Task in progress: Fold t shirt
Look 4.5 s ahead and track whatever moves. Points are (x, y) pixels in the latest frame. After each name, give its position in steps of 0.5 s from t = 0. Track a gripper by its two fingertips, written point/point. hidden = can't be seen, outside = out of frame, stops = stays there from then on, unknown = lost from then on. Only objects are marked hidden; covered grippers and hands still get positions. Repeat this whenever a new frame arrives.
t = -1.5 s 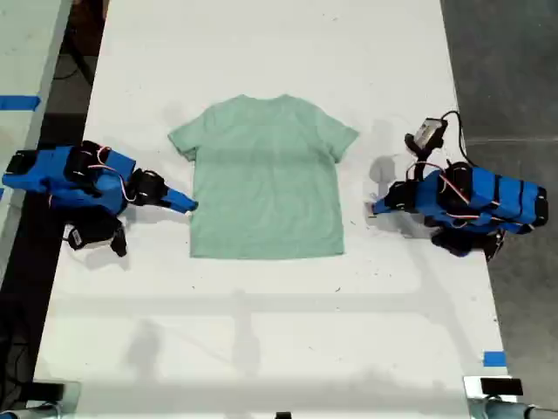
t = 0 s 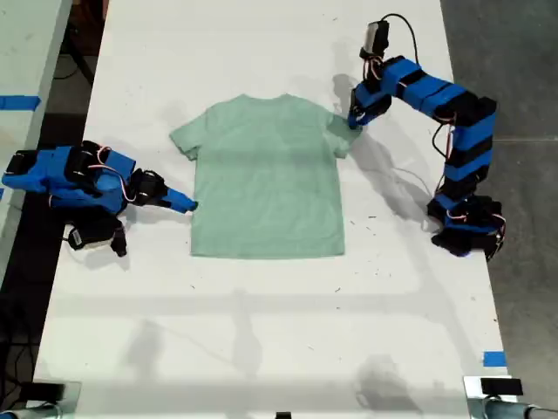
robot's right gripper: (361, 121)/(366, 121) (339, 105)/(341, 106) (292, 130)/(294, 130) (294, 122)/(304, 121) (358, 187)/(359, 187) (367, 219)/(367, 219) stops

